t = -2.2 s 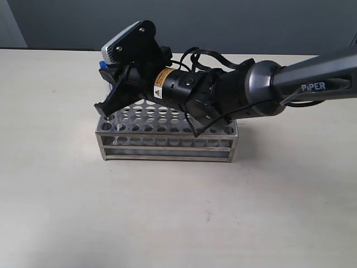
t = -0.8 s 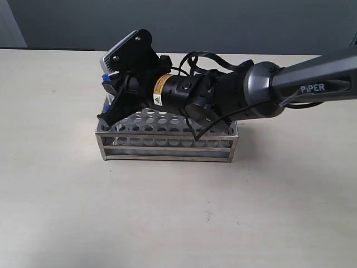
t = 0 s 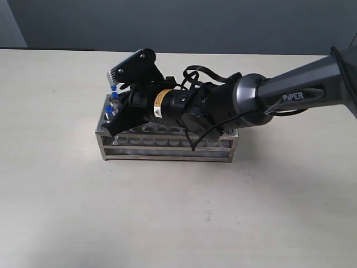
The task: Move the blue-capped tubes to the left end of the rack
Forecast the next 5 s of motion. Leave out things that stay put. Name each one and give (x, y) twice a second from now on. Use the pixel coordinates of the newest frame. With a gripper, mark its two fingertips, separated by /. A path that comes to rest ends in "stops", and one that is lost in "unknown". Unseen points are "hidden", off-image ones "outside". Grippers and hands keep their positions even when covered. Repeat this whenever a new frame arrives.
robot's right gripper: (117, 101)/(122, 98) (113, 103)/(131, 90) (167, 103)/(180, 94) (220, 104)/(234, 96) (219, 113)/(238, 104) (209, 111)/(232, 100) (219, 103)/(220, 103) (220, 79)/(221, 79) (220, 60)/(221, 59) (205, 57)/(206, 56) (195, 60)/(195, 60)

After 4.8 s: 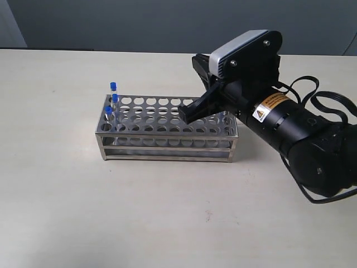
blue-capped clear tube: (223, 112) (223, 112) (223, 112) hidden hidden hidden (223, 96) (197, 91) (153, 95) (122, 112) (111, 115)
robot's right gripper: (196, 59)/(196, 59) (197, 52)/(197, 52) (193, 54)/(193, 54) (212, 86)/(230, 75) (208, 107)/(233, 91) (212, 97)/(235, 85) (216, 92)/(223, 88) (199, 52)/(207, 48) (137, 84)/(145, 79) (104, 90)/(112, 83) (89, 84)/(96, 78)

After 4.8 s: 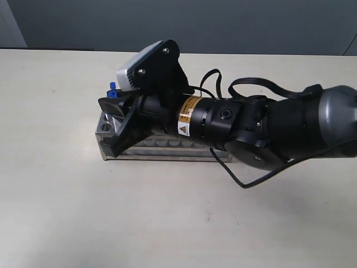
blue-capped clear tube: (117, 118) (103, 111) (101, 116) (107, 126) (110, 132) stops
robot's right gripper: (102, 101)/(109, 95) (81, 88)/(88, 82) (82, 99)/(89, 93) (97, 119)/(103, 113) (97, 125)/(109, 113) (102, 117)/(123, 97) (191, 93)/(195, 89) (276, 109)/(277, 109) (294, 77)/(294, 77) outside outside

